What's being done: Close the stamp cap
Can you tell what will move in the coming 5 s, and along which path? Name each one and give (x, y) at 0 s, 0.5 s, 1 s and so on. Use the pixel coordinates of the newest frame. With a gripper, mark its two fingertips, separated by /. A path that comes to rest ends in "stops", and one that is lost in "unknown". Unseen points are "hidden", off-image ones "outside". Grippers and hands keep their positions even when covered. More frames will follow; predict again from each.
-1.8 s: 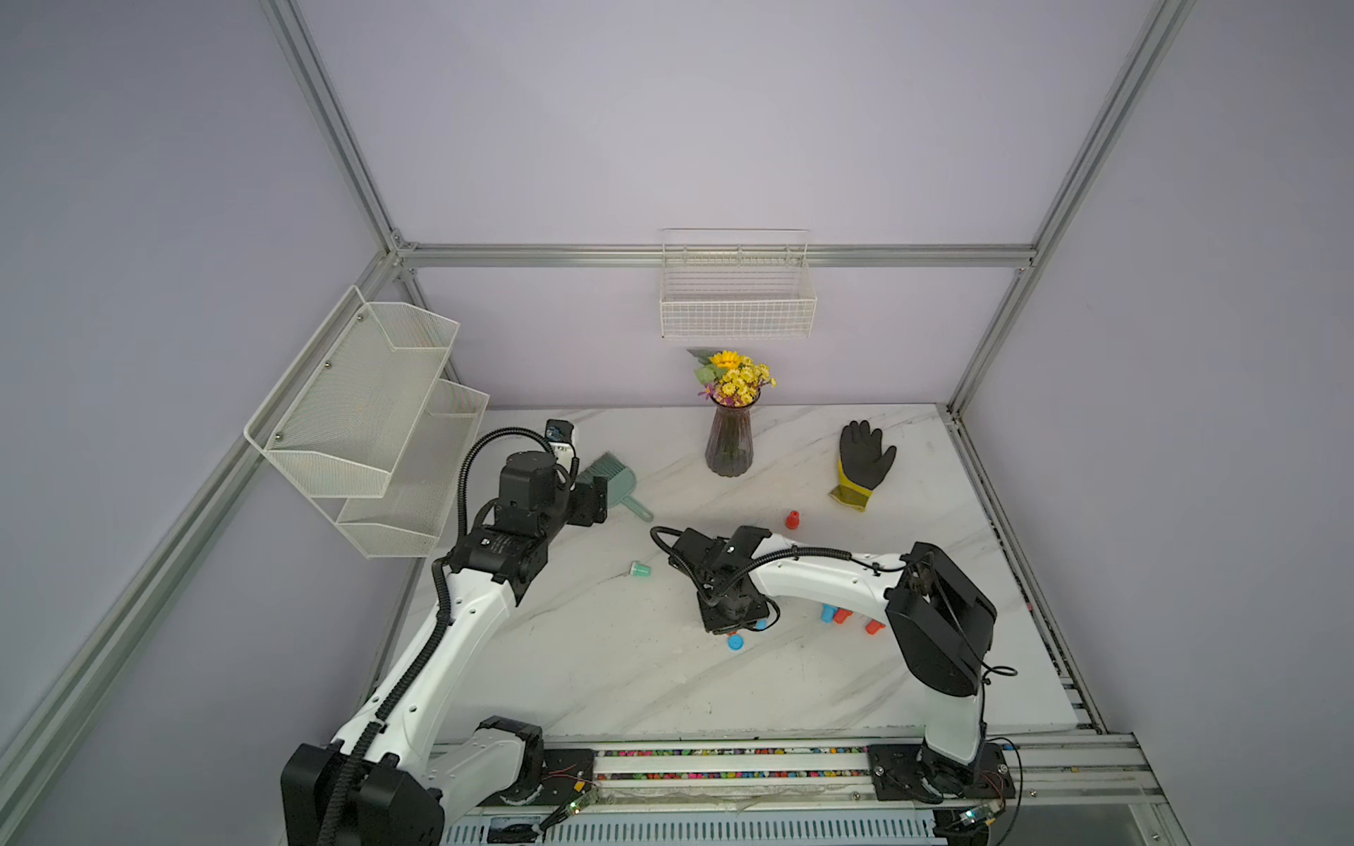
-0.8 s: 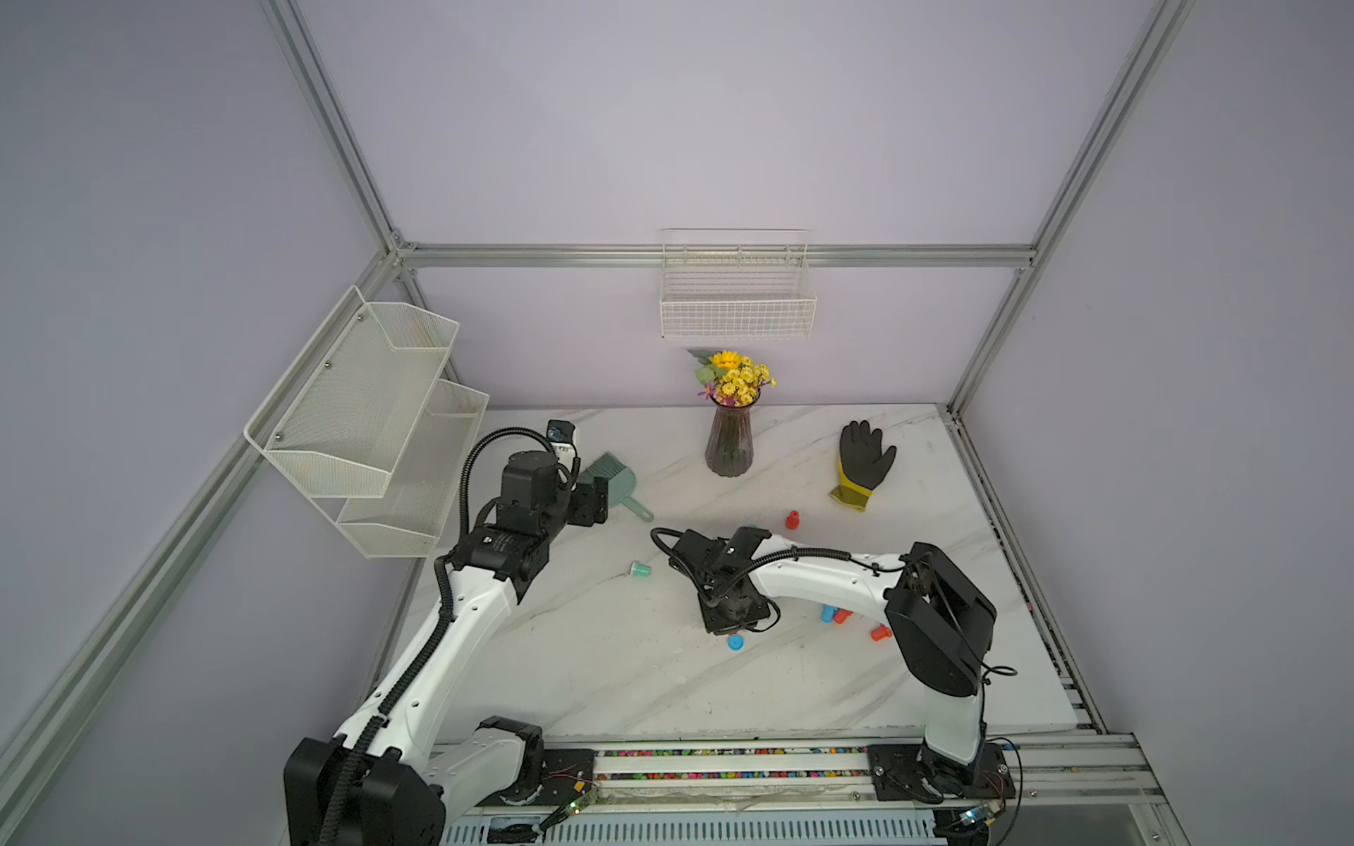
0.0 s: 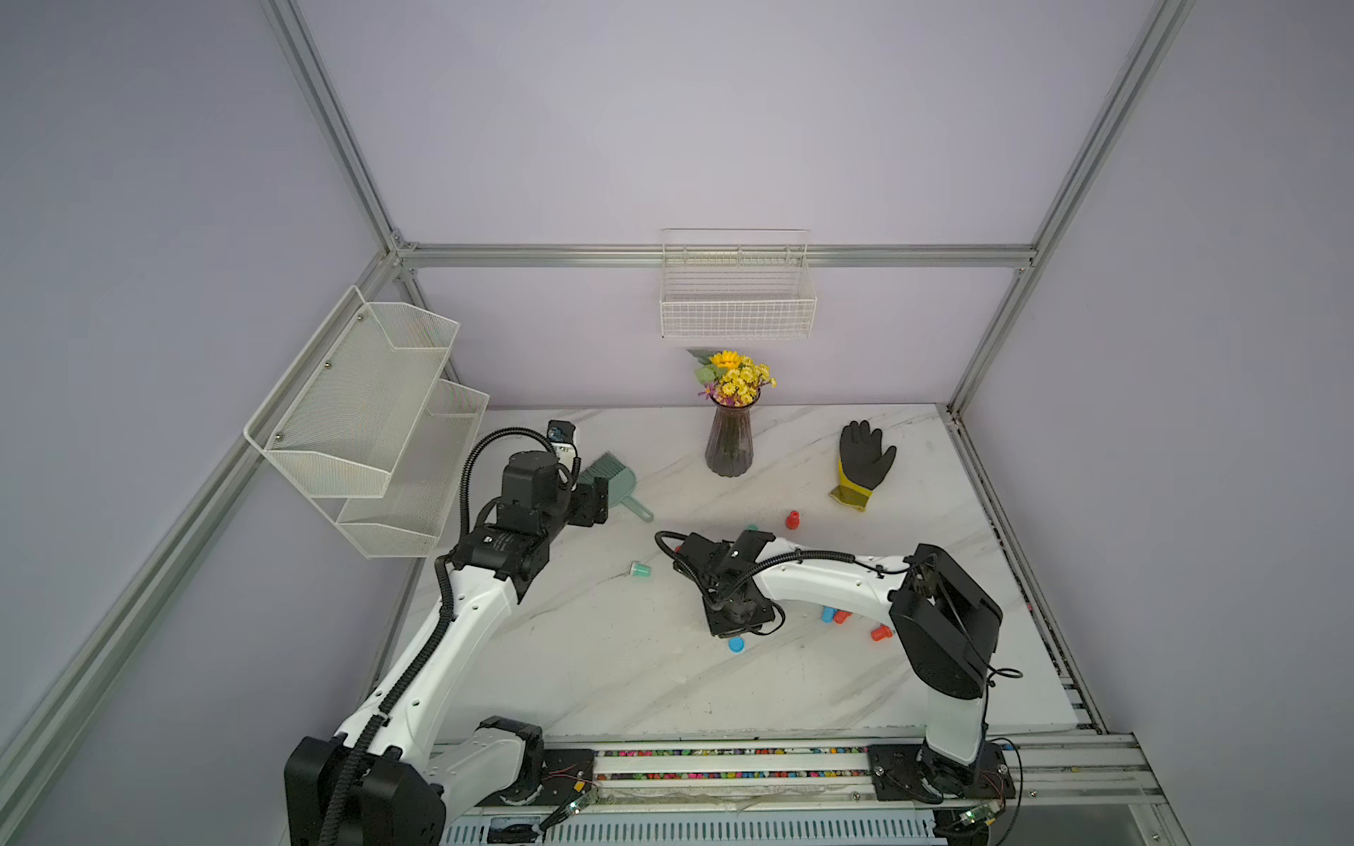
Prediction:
red stamp: hidden hidden (724, 634) (722, 633) (733, 608) (771, 548) (812, 525) (821, 524) (817, 523) (817, 522) hidden
robot's right gripper: (732, 626)/(741, 624) (725, 631)/(735, 628) (725, 639)/(735, 636) (726, 640)/(735, 637) (715, 618)/(724, 615) (784, 539)/(794, 539) (824, 523)/(833, 524) (816, 522)/(826, 522) (812, 523)/(824, 523) (805, 519)/(827, 519) (823, 511)/(846, 511)

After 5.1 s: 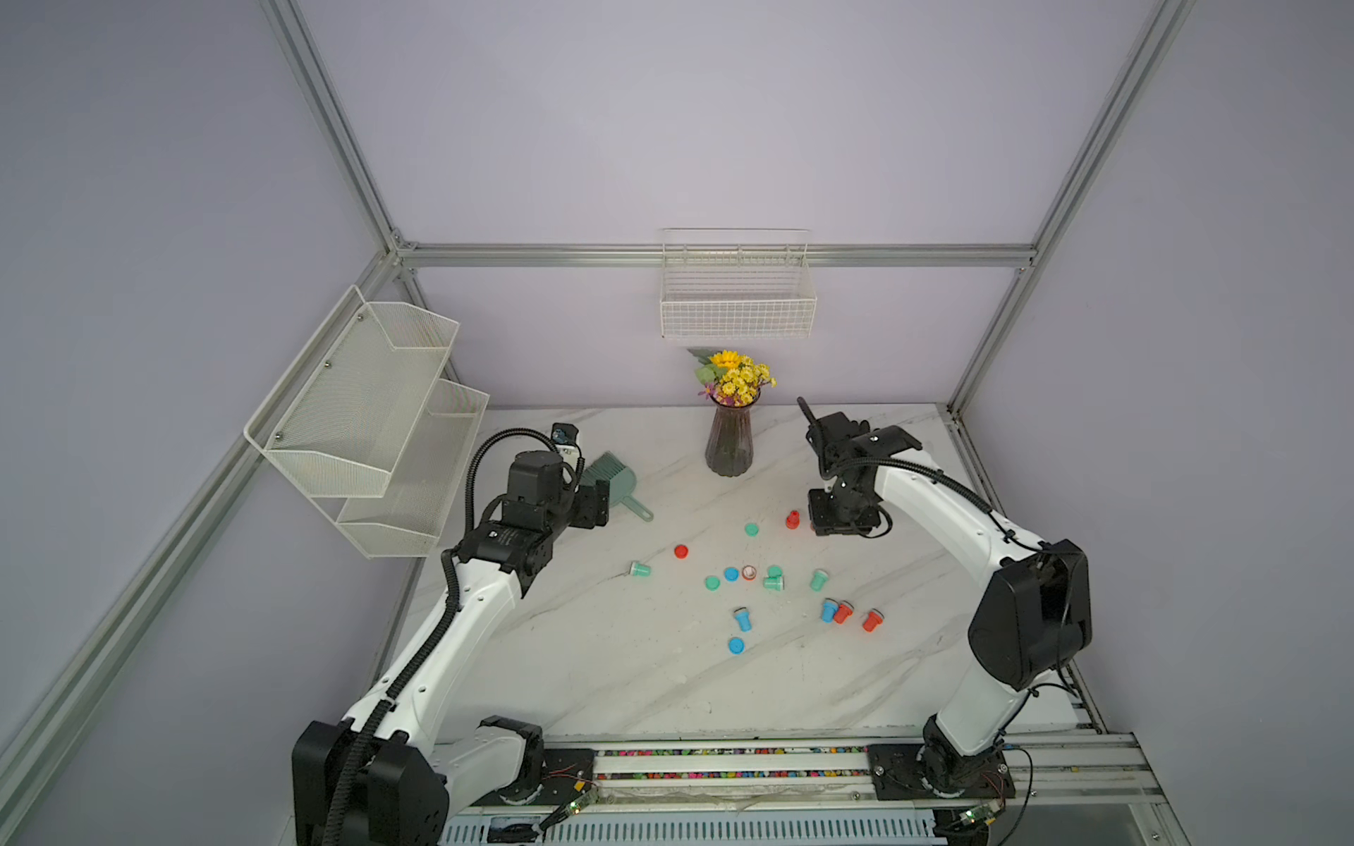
red stamp: (842, 613) (842, 613) hidden hidden hidden hidden (770, 529) (767, 536) hidden hidden hidden
blue stamp: (743, 620) (745, 618) (753, 618) (764, 618) (779, 626) (790, 641) (793, 653) stops
robot's left gripper: (558, 480)/(606, 486) (559, 480)/(606, 486) (559, 480)/(607, 486) (560, 480)/(607, 486) (561, 481)/(607, 487) (600, 460)/(644, 468) (693, 493)/(734, 497) (728, 524)/(766, 524) (746, 536)/(773, 534) (755, 543)/(772, 542) (759, 538)/(772, 538)
robot's right gripper: (821, 532)/(844, 531) (846, 609)/(861, 610) (833, 617)/(849, 620) (832, 619)/(849, 623) (836, 616)/(846, 618) (826, 570)/(836, 571) (771, 543)/(777, 536) (761, 551)/(764, 541) stops

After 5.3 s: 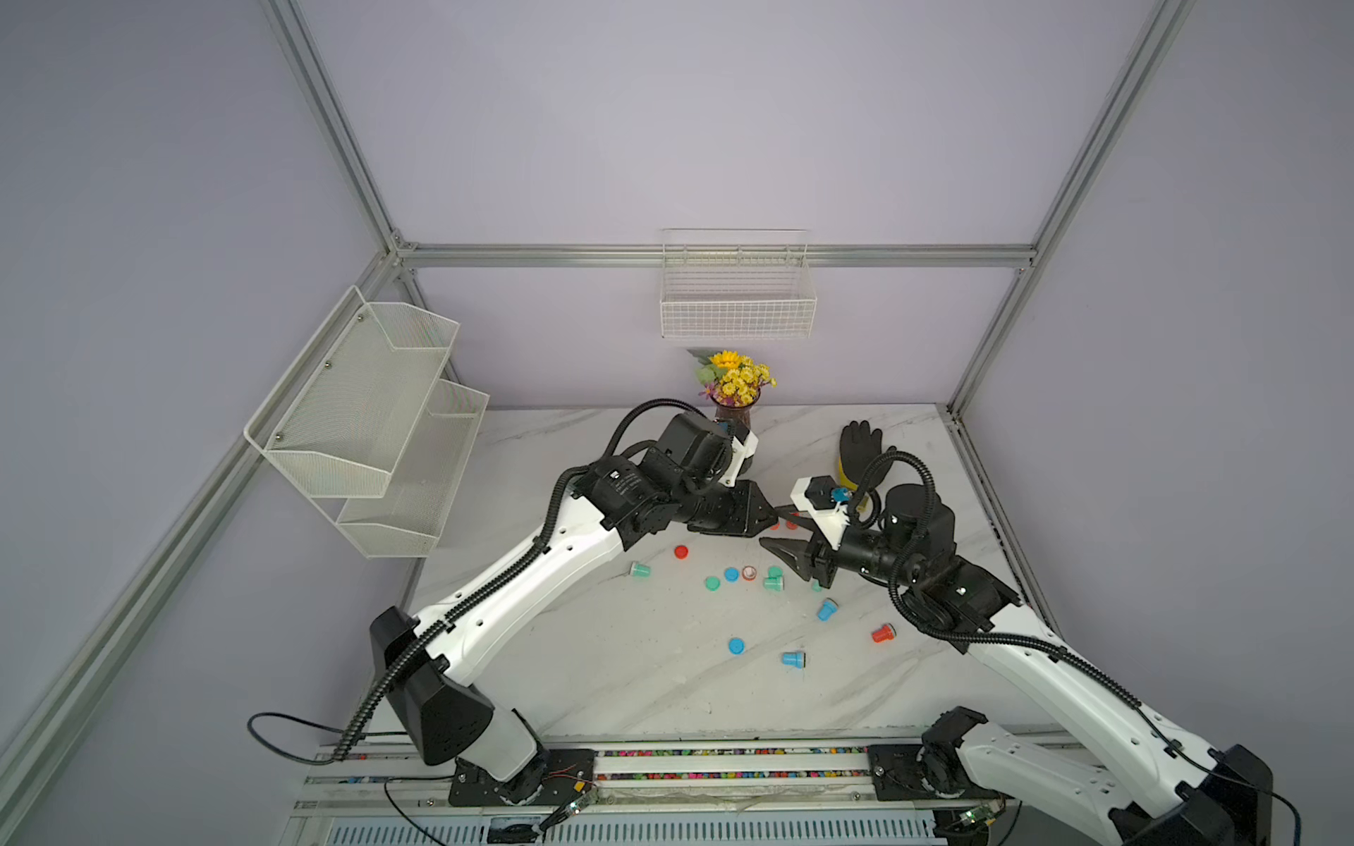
red stamp: hidden (765, 476) (791, 463) (800, 472) (800, 472) (803, 472) (805, 472) (806, 471) (805, 471) (796, 475) (784, 478)
robot's left gripper: (762, 517)/(774, 518) (748, 467)/(757, 472) (782, 466)/(785, 465) (787, 472)/(787, 470) (788, 472)/(787, 470) (792, 472)/(791, 469) (792, 473)/(792, 470) (793, 472)/(792, 470) (793, 470)/(792, 467) (734, 449)/(745, 442) (657, 504)/(691, 501)
robot's right gripper: (761, 541)/(775, 512) (779, 494)/(784, 474) (820, 478)/(835, 443) (796, 484)/(806, 452) (791, 483)/(797, 459) (789, 484)/(796, 458) (798, 484)/(804, 459) (795, 483)/(802, 458) (796, 477)/(800, 463) (796, 485)/(800, 473) (780, 483)/(786, 478)

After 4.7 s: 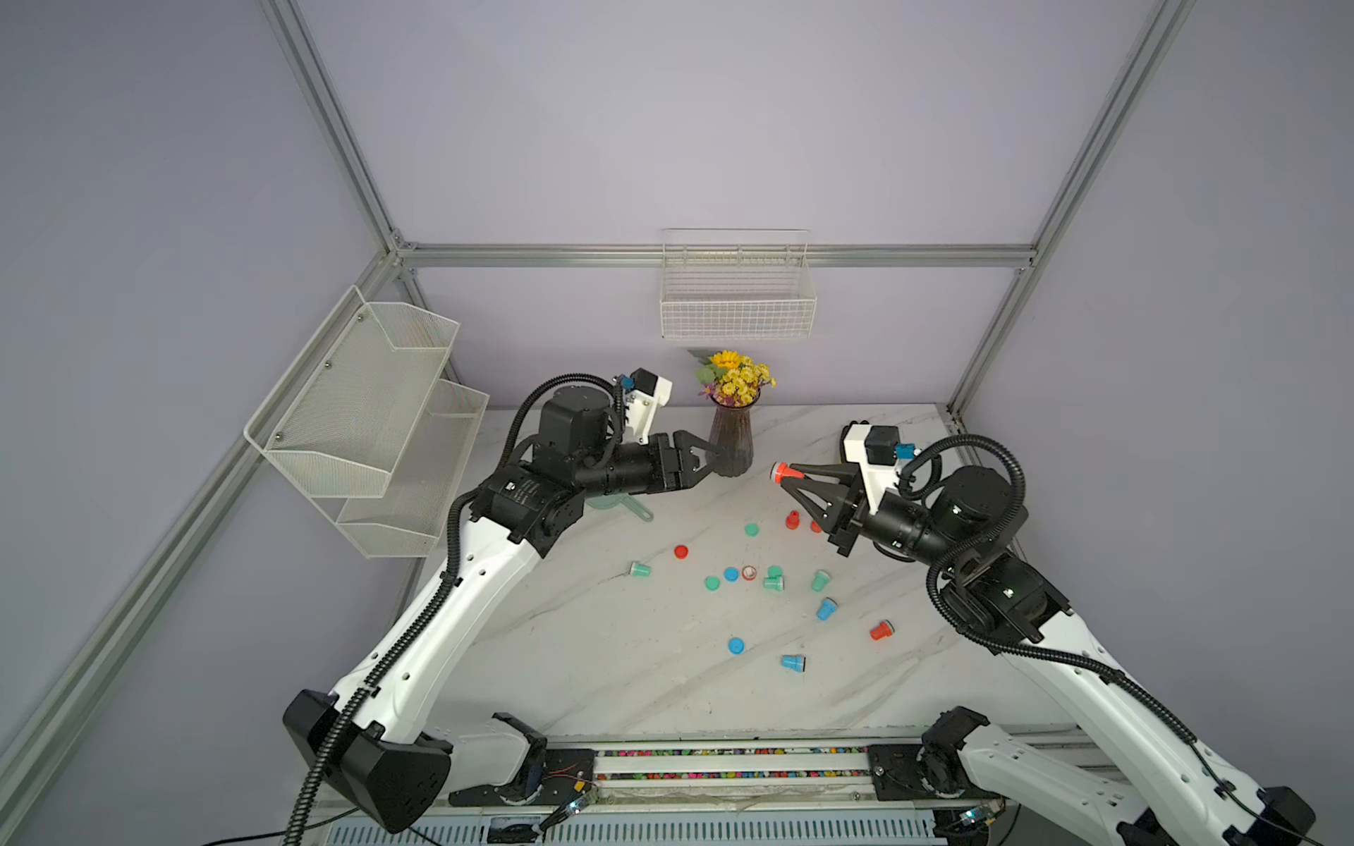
red stamp cap: (681, 552) (681, 552) (681, 552) (681, 552) (681, 560) (679, 599) (715, 628) (715, 628) (715, 628) hidden hidden
blue stamp: (793, 662) (793, 662) (793, 662) (793, 662) (793, 662) (793, 662) (793, 662) (793, 662) (792, 651) (782, 634) (765, 621)
robot's left gripper: (699, 460)/(725, 455) (649, 529)/(684, 531) (670, 548)/(695, 553) (673, 554)/(691, 558) (677, 551)/(691, 554) (674, 597)/(688, 601) (704, 623)/(725, 631) (687, 587)/(716, 595) (611, 540)/(640, 538) (562, 530)/(590, 522) (563, 532)/(590, 524)
robot's right gripper: (785, 479)/(791, 470) (780, 483)/(787, 478) (779, 488)/(786, 484) (780, 490)/(786, 486) (779, 491)/(785, 488) (779, 490)/(785, 486) (782, 487)/(788, 484) (782, 478)/(789, 477) (712, 574)/(721, 572) (708, 616)/(716, 613) (710, 623)/(718, 619)

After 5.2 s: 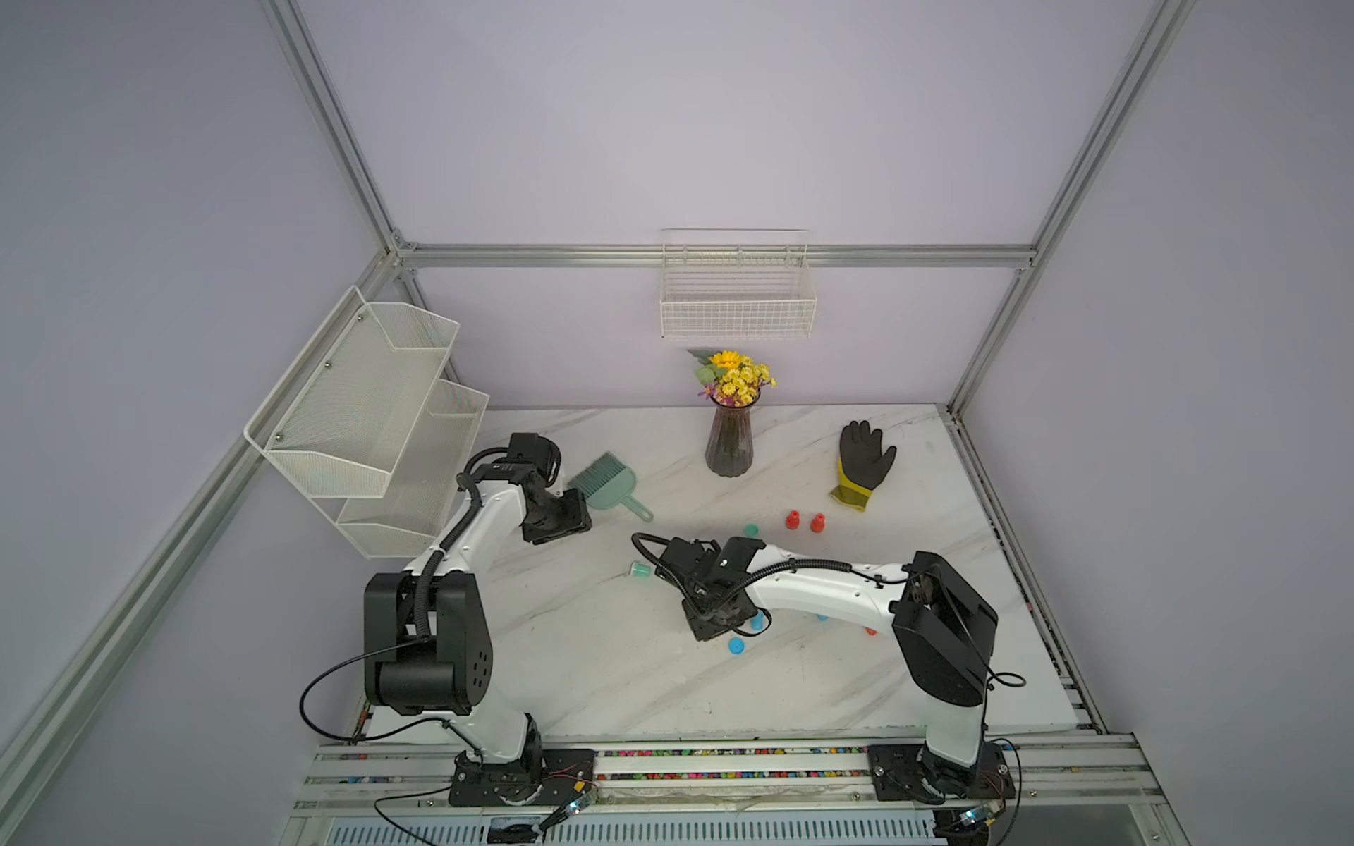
red stamp: (872, 624) (870, 624) (863, 620) hidden (826, 622) (816, 632) (815, 645) (815, 651) (815, 644) (816, 634) (817, 624)
robot's right gripper: (711, 622)/(719, 618) (713, 627)/(721, 623) (708, 631)/(717, 627) (704, 636)/(713, 633) (707, 641)/(715, 637) (703, 642)/(711, 638) (693, 637)/(701, 633) (696, 608)/(704, 605) (785, 548)/(794, 547) (838, 535)/(846, 535) (835, 530)/(844, 530)

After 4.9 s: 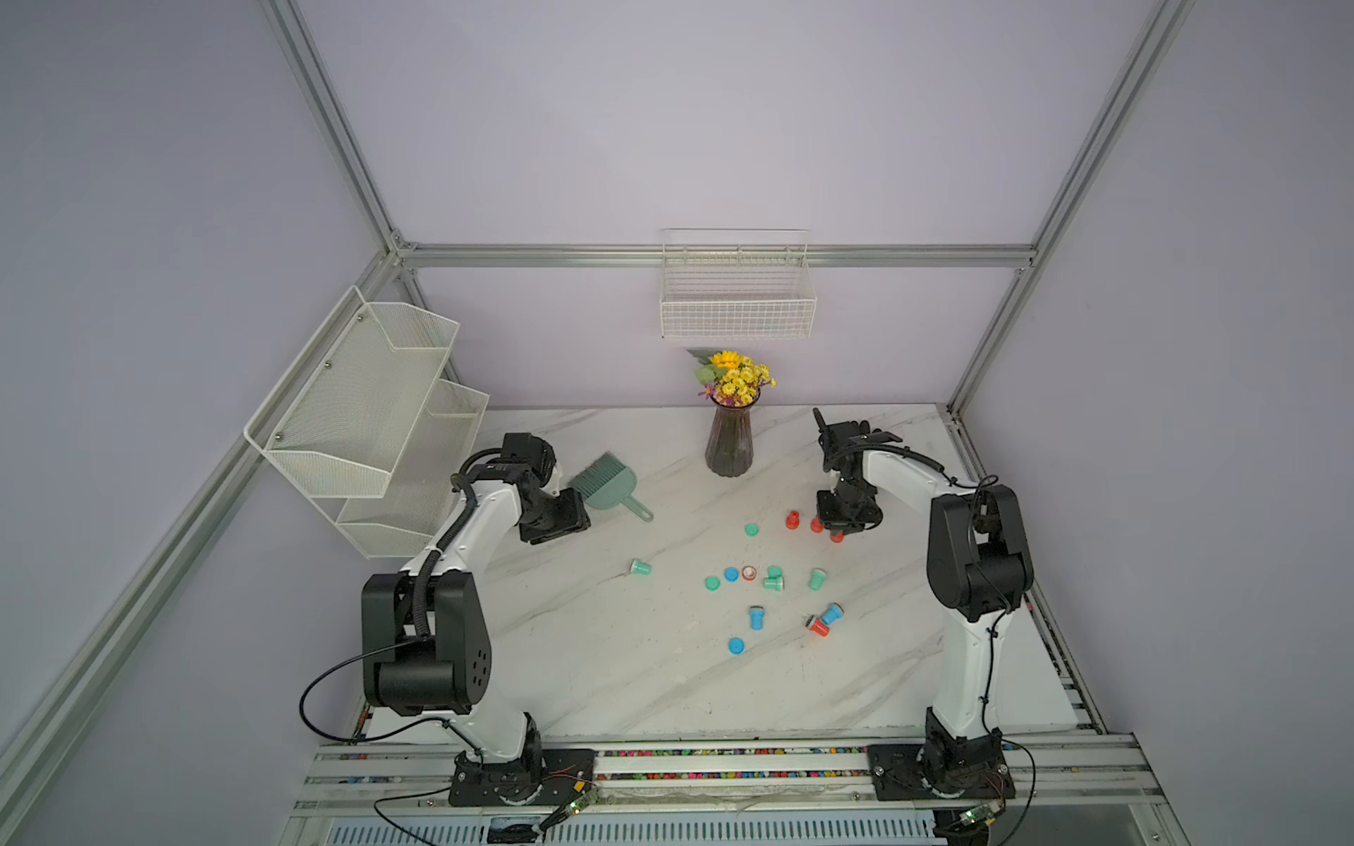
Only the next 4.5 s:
red stamp: (817, 626) (819, 622) (819, 622) (819, 622) hidden hidden hidden hidden hidden (759, 563)
blue stamp: (757, 618) (767, 621) (778, 627) (785, 631) (786, 633) (787, 634) (785, 630) stops
robot's left gripper: (562, 532)/(589, 523) (563, 532)/(590, 523) (563, 531)/(590, 523) (563, 531)/(590, 523) (565, 531)/(591, 523) (565, 532)/(591, 523) (565, 532)/(591, 524) (565, 532)/(591, 524) (601, 527)/(627, 520) (700, 540)/(727, 539)
robot's right gripper: (836, 532)/(844, 532) (832, 527)/(845, 527) (838, 504)/(857, 505) (821, 585)/(838, 583) (818, 625)/(837, 625) (813, 624)/(829, 622) (811, 628)/(826, 625) (812, 630)/(823, 629) (782, 595)/(790, 592) (749, 580)/(754, 571)

